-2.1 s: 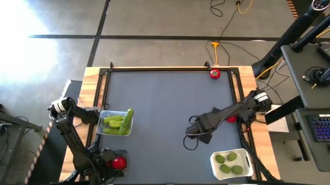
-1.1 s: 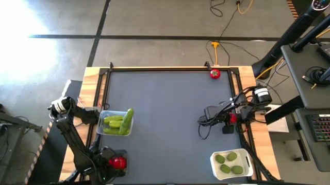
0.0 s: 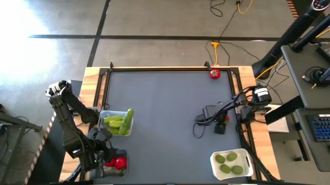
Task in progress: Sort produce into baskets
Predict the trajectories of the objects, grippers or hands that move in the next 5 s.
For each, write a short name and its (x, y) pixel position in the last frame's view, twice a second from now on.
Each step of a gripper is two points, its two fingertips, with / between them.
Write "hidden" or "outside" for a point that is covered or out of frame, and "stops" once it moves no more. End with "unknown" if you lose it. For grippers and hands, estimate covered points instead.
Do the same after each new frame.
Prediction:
red tomato: (225, 119) (159, 126) (159, 134) hidden hidden hidden hidden (163, 138) (163, 141) hidden hidden
robot's left gripper: (110, 139)/(117, 150) (119, 128)/(125, 141) (122, 128)/(127, 142) (125, 123)/(131, 136) (132, 125)/(138, 135) (141, 131)/(149, 141) (151, 132)/(159, 139) (160, 135)/(169, 141) (161, 138)/(169, 144) (156, 143)/(162, 148) (130, 138)/(136, 146)
robot's right gripper: (226, 124)/(227, 115) (164, 128)/(169, 121) (156, 146)/(162, 138) (157, 146)/(162, 137) (157, 146)/(164, 134) (161, 141)/(169, 129) (171, 137)/(177, 123) (173, 129)/(178, 114) (172, 123)/(178, 108) (172, 123)/(178, 109) (170, 121)/(178, 108)

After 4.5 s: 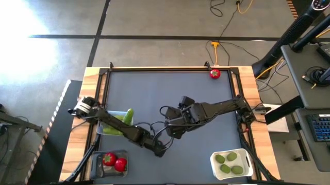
red tomato: hidden hidden (109, 159) (112, 164) (113, 166) (110, 166) (109, 160) (109, 159) (110, 159) (112, 157) (113, 156)
red tomato: (215, 74) (215, 74) (215, 74) (215, 74) (215, 74) (215, 74) (215, 74) (215, 74) (213, 74) (209, 75) (198, 82)
red tomato: (109, 159) (109, 159) (109, 159) hidden hidden (106, 153) (108, 149) (108, 147) (108, 148) stops
red tomato: (120, 164) (120, 164) (120, 164) (120, 164) (121, 162) (121, 159) (121, 156) (121, 156) (121, 154) (122, 150) (122, 147)
dark gray basket: (109, 164) (109, 164) (109, 164) (109, 164) (110, 162) (110, 159) (112, 154) stops
robot's left gripper: (156, 143)/(162, 148) (130, 138)/(136, 146) (111, 142)/(115, 151) (111, 163)/(113, 173) (108, 162)/(109, 175) (99, 165)/(100, 178) (107, 138)/(110, 150) (106, 130)/(114, 139) (99, 140)/(107, 148) (95, 148)/(104, 157) (98, 143)/(108, 151)
robot's right gripper: (172, 123)/(178, 109) (170, 121)/(178, 108) (171, 128)/(180, 117) (159, 146)/(168, 135) (167, 158)/(175, 145) (174, 140)/(183, 128) (188, 88)/(199, 80) (206, 74)/(218, 71) (209, 75)/(220, 73) (208, 77)/(216, 76) (193, 80)/(200, 76)

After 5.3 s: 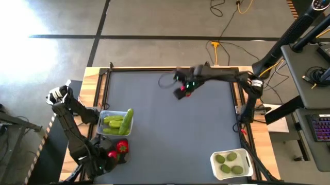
red tomato: (113, 156) (117, 159) (115, 166) (114, 172) (114, 168) (114, 166) (114, 166) hidden (114, 166) stops
red tomato: (186, 91) (182, 129) (171, 138) (160, 146) (158, 148) (155, 149) stops
red tomato: hidden hidden hidden (103, 163) (106, 157) (109, 155) (109, 155) hidden (109, 155) stops
red tomato: (122, 147) (123, 148) (122, 155) (121, 161) (124, 158) (124, 158) (124, 158) hidden hidden hidden hidden
dark gray basket: (111, 152) (112, 154) (111, 160) (110, 166) (112, 162) stops
robot's left gripper: (107, 151)/(114, 160) (111, 157)/(117, 167) (104, 164)/(108, 176) (99, 176)/outside (104, 161)/(109, 174) (119, 158)/(124, 171) (130, 147)/(135, 161) (140, 148)/(143, 161) (149, 140)/(153, 154) (155, 140)/(158, 154) (158, 141)/(160, 154)
robot's right gripper: (181, 94)/(188, 89) (174, 129)/(182, 124) (165, 144)/(172, 139) (154, 154)/(159, 146) (155, 154)/(159, 146) (151, 155)/(156, 143) (152, 156)/(157, 142) (157, 152)/(163, 137) (159, 148)/(165, 133) (162, 139)/(168, 125) (161, 138)/(167, 124)

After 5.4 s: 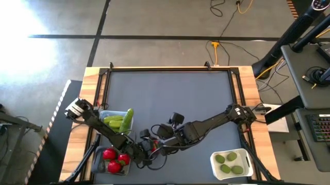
red tomato: (114, 166) (114, 166) (115, 167) (115, 167) (115, 167) (115, 167) (116, 167) (115, 169) (114, 173) stops
red tomato: (154, 146) (148, 148) (137, 153) (106, 165) (104, 164) (104, 164) (104, 165) (103, 167) (101, 170) stops
red tomato: (109, 155) (109, 155) (110, 155) (110, 155) (112, 154) (114, 154) hidden hidden hidden hidden (111, 163)
red tomato: (124, 159) hidden hidden (124, 158) (125, 157) (125, 157) (125, 158) (124, 159) (123, 164) stops
dark gray basket: (111, 161) (111, 161) (111, 161) (111, 161) (112, 161) (112, 161) (112, 161) (112, 162) (111, 166) stops
robot's left gripper: (158, 140)/(160, 152) (157, 144)/(158, 154) (146, 145)/(147, 157) (108, 159)/(109, 170) (103, 157)/(106, 169) (103, 148)/(107, 161) (118, 135)/(126, 145) (112, 135)/(122, 139) (110, 140)/(119, 144) (110, 139)/(118, 143) (146, 128)/(149, 137)
robot's right gripper: (161, 137)/(167, 123) (162, 137)/(168, 123) (161, 139)/(169, 126) (158, 148)/(166, 136) (156, 149)/(164, 136) (155, 150)/(163, 137) (155, 151)/(163, 137) (155, 151)/(163, 137) (155, 150)/(163, 137) (155, 151)/(163, 137) (164, 136)/(170, 122)

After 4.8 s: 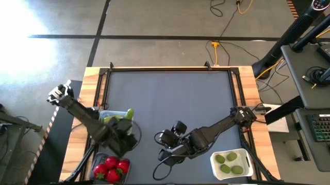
robot's left gripper: (127, 128)/(133, 135) (154, 118)/(156, 129) (146, 83)/(152, 92) (148, 79)/(152, 88) (160, 75)/(162, 84) (159, 79)/(161, 86) (153, 82)/(155, 90) (144, 91)/(144, 98) (133, 104)/(130, 113) (130, 107)/(128, 115) (131, 103)/(130, 111)
robot's right gripper: (159, 147)/(166, 133) (170, 110)/(174, 99) (166, 92)/(168, 85) (165, 88)/(166, 84) (176, 100)/(177, 98) (198, 101)/(197, 100) (215, 111)/(214, 109) (207, 111)/(207, 110) stops

